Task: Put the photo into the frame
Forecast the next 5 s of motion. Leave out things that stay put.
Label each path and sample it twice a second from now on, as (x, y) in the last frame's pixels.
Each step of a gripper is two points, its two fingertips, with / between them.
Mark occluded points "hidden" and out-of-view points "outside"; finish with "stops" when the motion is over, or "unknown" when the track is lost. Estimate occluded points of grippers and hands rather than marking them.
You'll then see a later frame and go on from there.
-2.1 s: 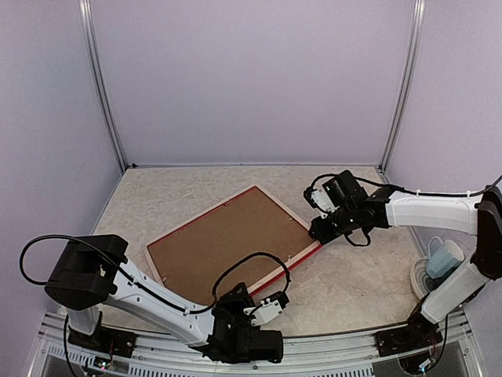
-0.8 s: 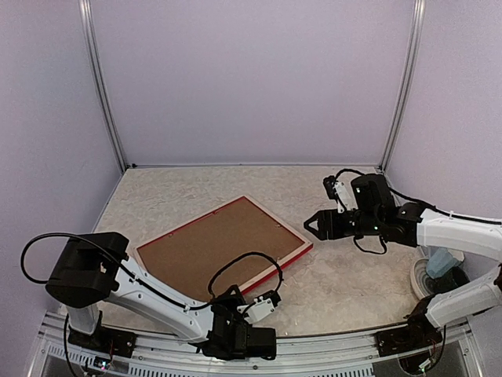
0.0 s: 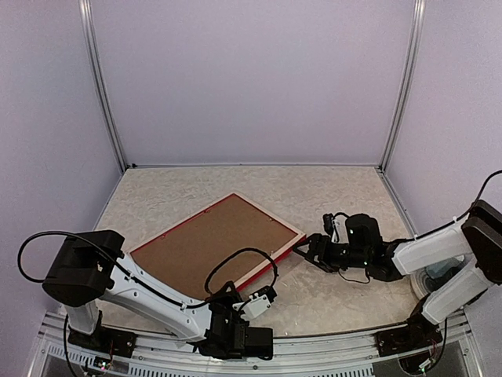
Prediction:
red picture frame with sunset photo: (214, 246) (207, 247) (206, 247) (215, 242) (226, 236) (233, 233) (228, 226) (219, 204) (203, 197) (189, 192) (190, 194)
robot's left gripper: (230, 284)/(234, 290) (228, 283)/(232, 290) (229, 282)/(233, 289) (234, 266)/(239, 273) (242, 244)/(248, 252) (245, 237)/(252, 246) (234, 222)/(242, 230) (217, 185)/(225, 191) (200, 165)/(208, 168) (176, 152)/(184, 152) (166, 151)/(173, 149)
robot's right gripper: (293, 248)/(305, 257) (271, 244)/(280, 254) (265, 243)/(271, 252) (274, 223)/(287, 235) (310, 217)/(332, 223) (320, 216)/(345, 211) (320, 218)/(346, 210) (318, 219)/(344, 211) (303, 227)/(329, 219) (283, 232)/(306, 226) (263, 240)/(286, 237)

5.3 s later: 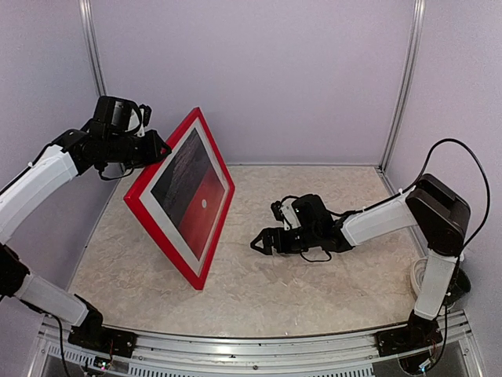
red picture frame with sunset photo: (191, 195) (198, 201) (204, 208) (210, 216) (222, 225) (239, 235) (254, 244) (262, 251) (268, 252) (274, 251) (275, 251)
robot's left gripper: (164, 153)/(170, 151) (168, 162)/(174, 159) (171, 173)/(176, 170) (170, 186)/(174, 182) (176, 203)/(183, 197) (184, 231)/(193, 226) (198, 256)/(209, 252) (219, 285)/(232, 283) (245, 303)/(258, 304) (263, 305)/(280, 304) (237, 257)/(259, 253)
robot's right gripper: (252, 245)/(274, 245) (249, 243)/(270, 245) (248, 239)/(268, 242) (246, 238)/(264, 243) (260, 235)/(278, 241) (278, 230)/(297, 236) (281, 226)/(301, 231) (275, 214)/(294, 217) (269, 209)/(286, 212) (264, 197)/(281, 200) (310, 196)/(335, 199)

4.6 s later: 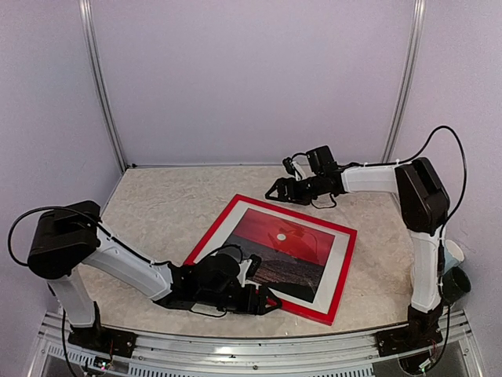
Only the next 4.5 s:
red picture frame with sunset photo: (275, 251) (275, 251) (275, 251) (273, 250) (270, 245) (267, 244) stops
robot's left gripper: (262, 304)/(281, 303) (228, 244)/(250, 238) (188, 220)/(210, 210) (190, 244)/(213, 236) (192, 250)/(213, 243) (190, 269)/(212, 263) (186, 269)/(207, 261) (162, 228)/(186, 223) (132, 222)/(155, 216) (97, 220)/(120, 210)
robot's right gripper: (268, 195)/(286, 199) (316, 209)/(340, 211) (336, 243)/(361, 247) (329, 251)/(353, 256) (321, 240)/(344, 245) (312, 226)/(335, 231) (307, 223)/(330, 227) (335, 207)/(361, 206) (366, 215)/(392, 213) (381, 212)/(410, 212)

